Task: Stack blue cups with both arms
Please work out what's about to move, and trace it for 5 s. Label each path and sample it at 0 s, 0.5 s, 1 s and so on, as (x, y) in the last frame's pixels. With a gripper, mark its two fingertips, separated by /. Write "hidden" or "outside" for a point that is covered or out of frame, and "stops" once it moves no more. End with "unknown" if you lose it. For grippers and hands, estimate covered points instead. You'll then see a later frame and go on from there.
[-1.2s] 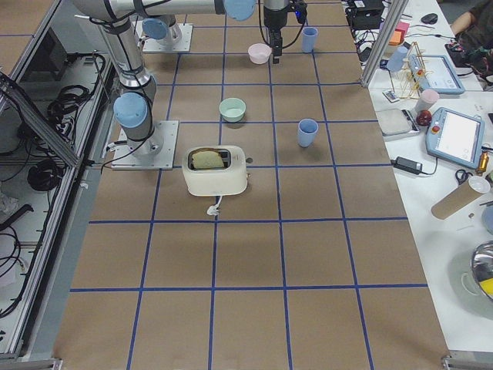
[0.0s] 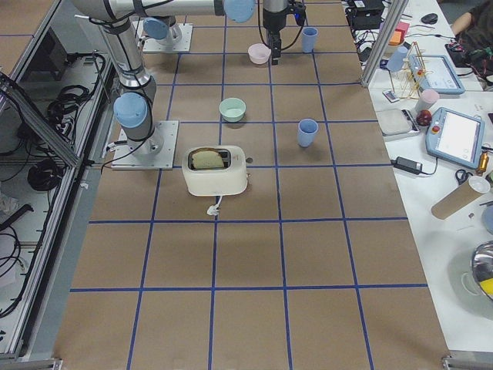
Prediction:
blue cup: (307, 133) (307, 133) (307, 133) (307, 133) (307, 133) (307, 133) (307, 133) (307, 133) (307, 131) (302, 112) (293, 83)
blue cup: (309, 39) (309, 39) (309, 39) hidden hidden hidden (273, 73) stops
right gripper: (275, 65)/(275, 59) (279, 76)/(279, 70) (282, 87)/(282, 81) (295, 109)/(295, 103) (309, 130)/(308, 125) (311, 137)/(310, 130) (312, 140)/(311, 134) (311, 139)/(310, 134) (310, 137)/(310, 133) (305, 115)/(305, 112) (295, 85)/(295, 81)
left gripper: outside outside (310, 40)/(310, 36) (306, 42)/(306, 38) (298, 47)/(298, 43) (282, 64)/(282, 59) (274, 62)/(274, 57) (274, 40)/(274, 35) (271, 17)/(271, 12) outside outside

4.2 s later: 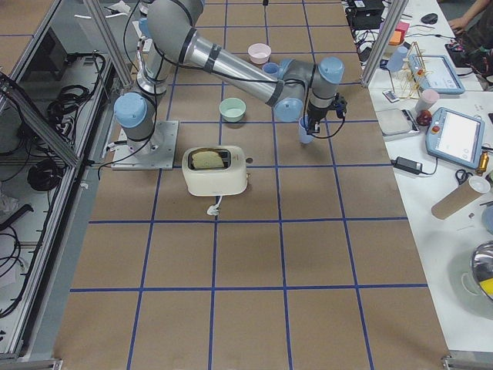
blue cup: (307, 129) (298, 100) (289, 71) (280, 54) (275, 57) (273, 60) (271, 62) (271, 65) stops
right gripper: (310, 133)/(310, 129) (301, 103)/(301, 99) (292, 73)/(292, 69) (282, 56)/(282, 52) (277, 58)/(277, 54) (275, 61)/(275, 57) (273, 63)/(273, 59) (280, 66)/(280, 61) (288, 69)/(288, 64) stops

